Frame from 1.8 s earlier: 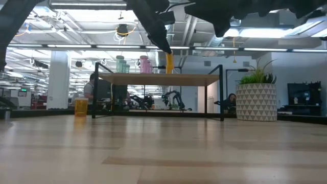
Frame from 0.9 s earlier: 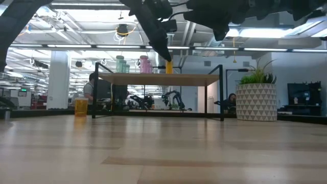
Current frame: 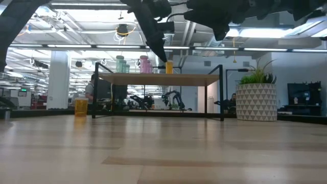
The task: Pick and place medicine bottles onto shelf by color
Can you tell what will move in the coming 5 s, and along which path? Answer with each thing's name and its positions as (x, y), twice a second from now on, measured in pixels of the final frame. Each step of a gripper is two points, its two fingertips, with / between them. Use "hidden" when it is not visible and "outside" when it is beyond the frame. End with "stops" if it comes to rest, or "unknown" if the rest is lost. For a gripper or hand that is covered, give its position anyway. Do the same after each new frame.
robot's left gripper: (164, 61)/(165, 61) (160, 23)/(160, 20) outside outside outside outside outside stops
robot's right gripper: (187, 7)/(184, 18) (191, 4)/(189, 16) outside outside outside outside outside outside outside outside outside

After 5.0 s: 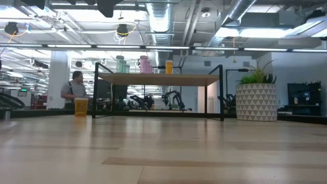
slim amber pill bottle: hidden hidden hidden hidden (199, 43) (184, 48) (173, 57) (171, 61) (169, 64) stops
robot's left gripper: outside outside outside (129, 5)/outside (113, 12)/(110, 6) (108, 25)/(106, 20) (104, 23)/(103, 18) stops
robot's right gripper: outside outside outside outside (243, 39)/(241, 48) (181, 37)/(183, 42) (174, 49)/(176, 52) (173, 57)/(175, 60) (170, 56)/(172, 59) (170, 56)/(172, 59) (184, 27)/(186, 32)

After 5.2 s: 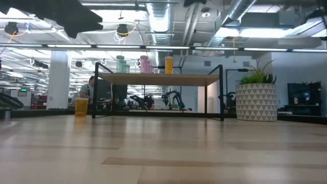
robot's left gripper: (103, 28)/(102, 21) (93, 35)/(96, 31) (89, 37)/(93, 35) (83, 66)/(86, 64) (83, 73)/(87, 71) (73, 84)/(75, 83) (78, 89)/(81, 89) (81, 88)/(85, 87) (77, 98)/(82, 98) (77, 98)/(83, 98) (78, 98)/(86, 98)
robot's right gripper: (184, 1)/(185, 8) outside outside outside outside outside outside stops

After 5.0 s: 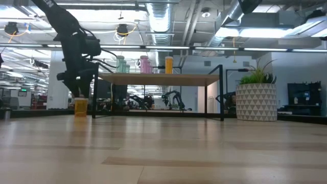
wide amber pill bottle: (81, 107) (81, 107) (81, 106) (81, 98) (85, 62) (95, 24) (111, 7) (127, 2) hidden hidden hidden
robot's left gripper: (78, 98)/(86, 98) (76, 108)/(84, 108) (78, 104)/(84, 105) (78, 96)/(84, 97) (81, 59)/(87, 58) (93, 25)/(95, 19) outside outside outside outside outside
robot's right gripper: outside outside outside outside outside outside/(188, 3) outside/(183, 8) outside/(183, 9) outside/(183, 9) outside/(175, 8) outside/(157, 0)

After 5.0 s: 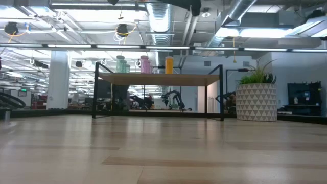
robot's right gripper: outside/(157, 0) outside/(138, 5) outside/(132, 7) outside/(131, 5) outside/(131, 0) outside/(130, 1) outside outside outside outside outside

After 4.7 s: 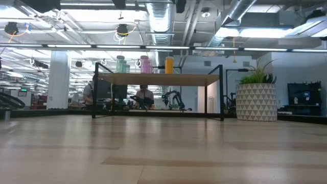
robot's right gripper: outside outside outside outside outside outside outside outside outside outside outside/(148, 7)

